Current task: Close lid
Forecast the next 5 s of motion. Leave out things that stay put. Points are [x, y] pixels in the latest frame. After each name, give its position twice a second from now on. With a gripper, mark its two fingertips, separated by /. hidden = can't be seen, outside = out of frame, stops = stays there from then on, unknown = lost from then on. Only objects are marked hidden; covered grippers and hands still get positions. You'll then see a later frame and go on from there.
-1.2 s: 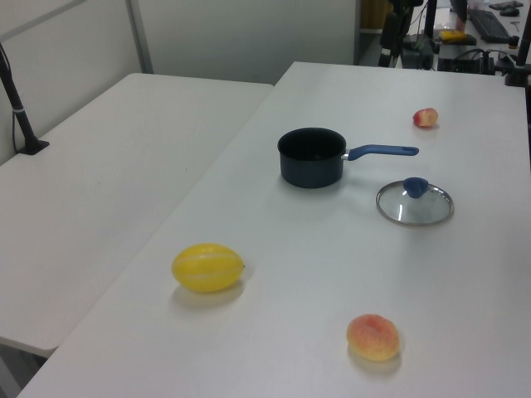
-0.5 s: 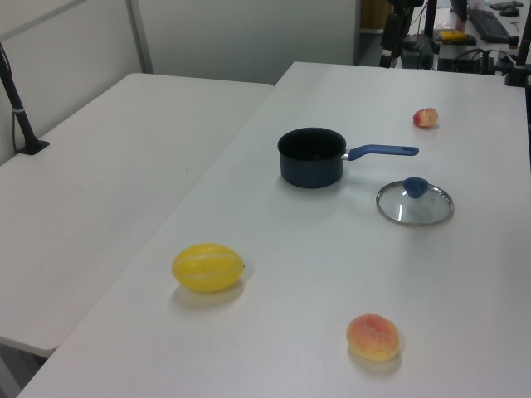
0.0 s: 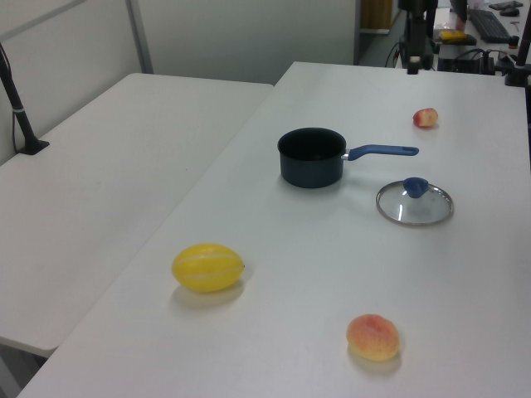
glass lid with blue knob: [415, 201] [415, 201] [415, 201] [415, 201] [415, 201] [415, 201] [415, 201] [419, 198] [419, 181] [403, 149] [372, 120]
gripper: [407, 63]/[411, 74] [430, 91]/[442, 103] [438, 132]/[445, 150] [426, 160]/[425, 180] [418, 171]/[416, 194] [415, 177]/[413, 198] [414, 183]/[413, 199] [421, 182]/[420, 199] [417, 156]/[417, 174] [402, 127]/[403, 142] [372, 92]/[368, 105]

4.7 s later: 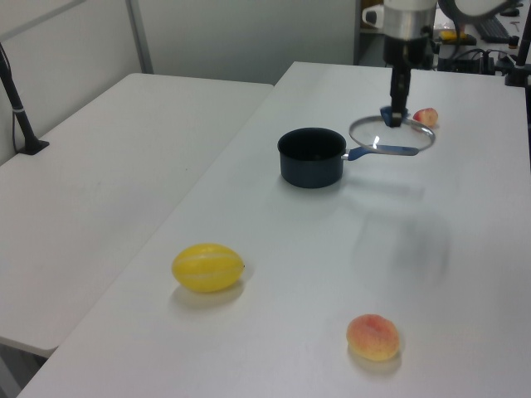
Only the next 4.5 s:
glass lid with blue knob: [392, 133] [354, 108] [327, 116] [316, 130] [311, 135] [311, 139] stops
gripper: [391, 110]/[390, 124] [355, 89]/[349, 100] [332, 98]/[324, 109] [320, 114]/[312, 126] [317, 117]/[308, 129] [315, 123]/[307, 135] [315, 124]/[307, 136] [318, 117]/[307, 136] [329, 95]/[317, 113] [377, 63]/[365, 80]

